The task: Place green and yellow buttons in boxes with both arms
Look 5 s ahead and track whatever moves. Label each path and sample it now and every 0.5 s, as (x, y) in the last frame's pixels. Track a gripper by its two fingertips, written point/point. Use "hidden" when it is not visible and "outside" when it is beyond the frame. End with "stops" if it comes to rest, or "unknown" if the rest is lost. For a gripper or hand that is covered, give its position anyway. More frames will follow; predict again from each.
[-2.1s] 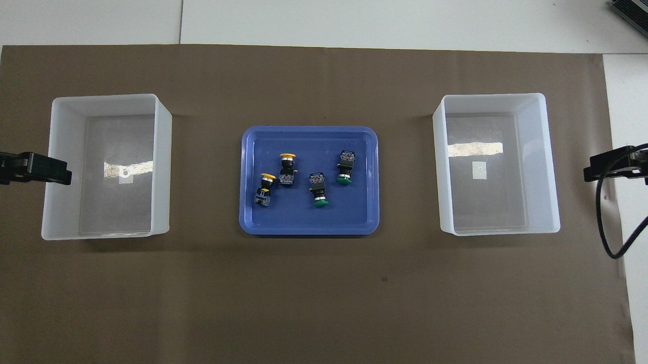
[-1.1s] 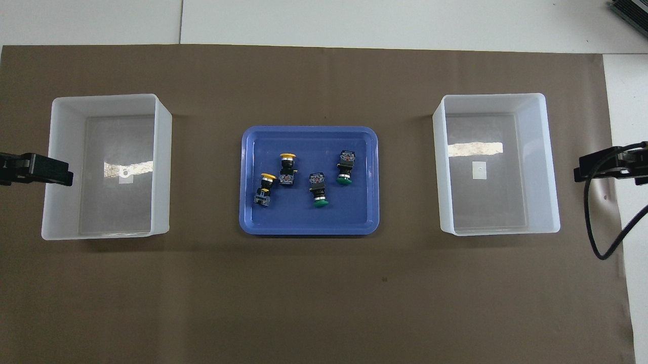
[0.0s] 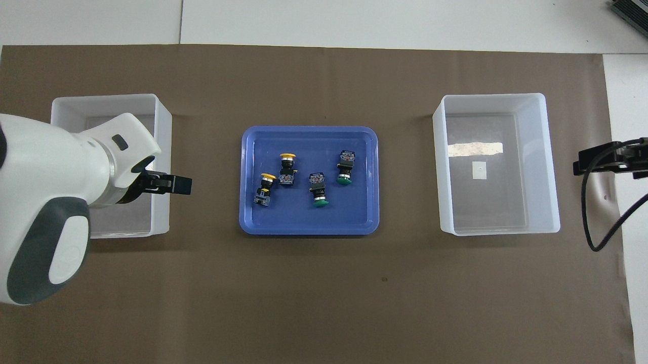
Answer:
yellow button: (265, 190) (265, 190) (265, 190) (265, 190) hidden hidden (233, 175) (197, 156) (136, 135) (113, 123) (118, 120)
green button: (345, 168) (345, 168) (345, 168) (345, 168) (345, 168) (345, 168) (343, 167) (342, 167) (395, 148) (463, 144) (491, 150)
robot's left gripper: (206, 189)/(161, 185) (246, 187)/(206, 184) (260, 192)/(221, 188) (279, 193)/(243, 192) (277, 192)/(253, 191) (267, 196)/(254, 196) (231, 178)/(217, 180) (172, 138)/(157, 139) (115, 130)/(100, 129) (116, 126)/(102, 125) (124, 123)/(111, 123)
robot's right gripper: (620, 167)/(565, 165) (552, 145)/(505, 144) (487, 136)/(446, 131) (432, 140)/(394, 131) (389, 150)/(353, 139) (366, 150)/(332, 140) (358, 161)/(329, 153) (350, 159)/(336, 155) (427, 132)/(409, 127) (505, 134)/(488, 134) (495, 139)/(480, 140)

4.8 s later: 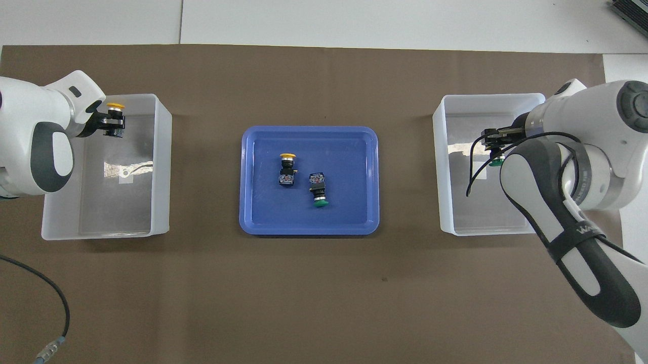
yellow button: (115, 119) (121, 121) (120, 148) (119, 168) (119, 168) (119, 168) hidden hidden (119, 168) stops
green button: (318, 189) (318, 189) (318, 189) (318, 189) (318, 189) (318, 189) (318, 189) hidden hidden (444, 140) (456, 143)
robot's left gripper: (121, 122)/(108, 121) (126, 123)/(113, 123) (131, 118)/(104, 118) (121, 109)/(81, 109) (136, 119)/(91, 117) (200, 136)/(157, 134) (253, 159)/(213, 156) (261, 159)/(223, 159) (277, 162)/(242, 162) (301, 176)/(270, 175) (295, 175)/(280, 175)
robot's right gripper: (499, 141)/(483, 142) (493, 141)/(478, 143) (506, 134)/(472, 140) (509, 130)/(470, 131) (463, 141)/(422, 138) (376, 163)/(337, 161) (339, 174)/(304, 175) (334, 184)/(306, 188) (341, 179)/(325, 180) (458, 137)/(440, 138) (492, 154)/(475, 157)

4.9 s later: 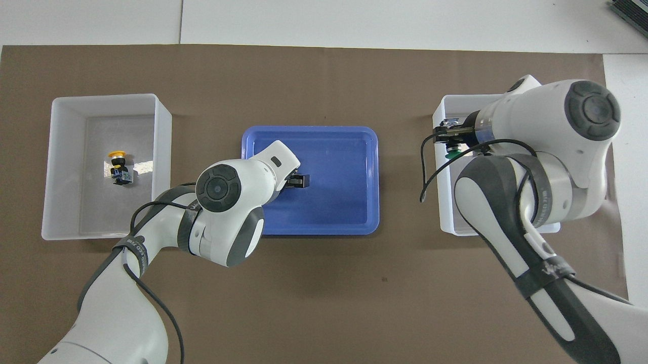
yellow button: hidden (228, 143) (178, 135) (128, 130) (130, 151) (136, 162) (142, 168) stops
green button: (453, 139) (474, 167) (475, 177) stops
robot's left gripper: (296, 176)/(281, 176) (244, 153)/(227, 156) (149, 138)/(133, 144) (130, 141)/(115, 148) (139, 160)/(124, 164) (143, 171)/(127, 174) (147, 169)/(116, 175) (138, 156)/(100, 161) (129, 164)/(82, 162) (89, 140)/(32, 136) (81, 155)/(26, 151)
robot's right gripper: (494, 150)/(476, 152) (485, 170)/(469, 173) (494, 170)/(465, 176) (507, 152)/(470, 151) (548, 150)/(506, 146) (608, 158)/(557, 152) (630, 174)/(575, 169) stops

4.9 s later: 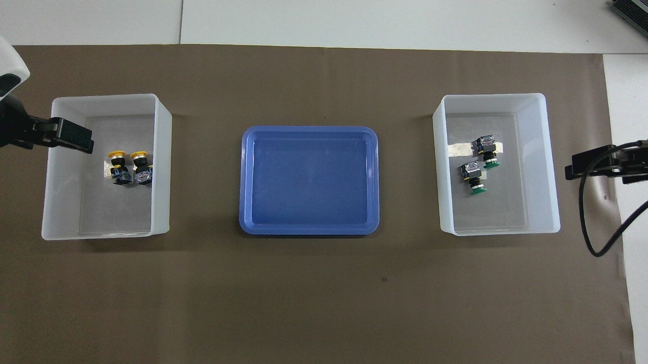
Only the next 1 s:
robot's left gripper: (84, 151)/(28, 147) (70, 167)/(15, 163) (69, 172)/(14, 169)

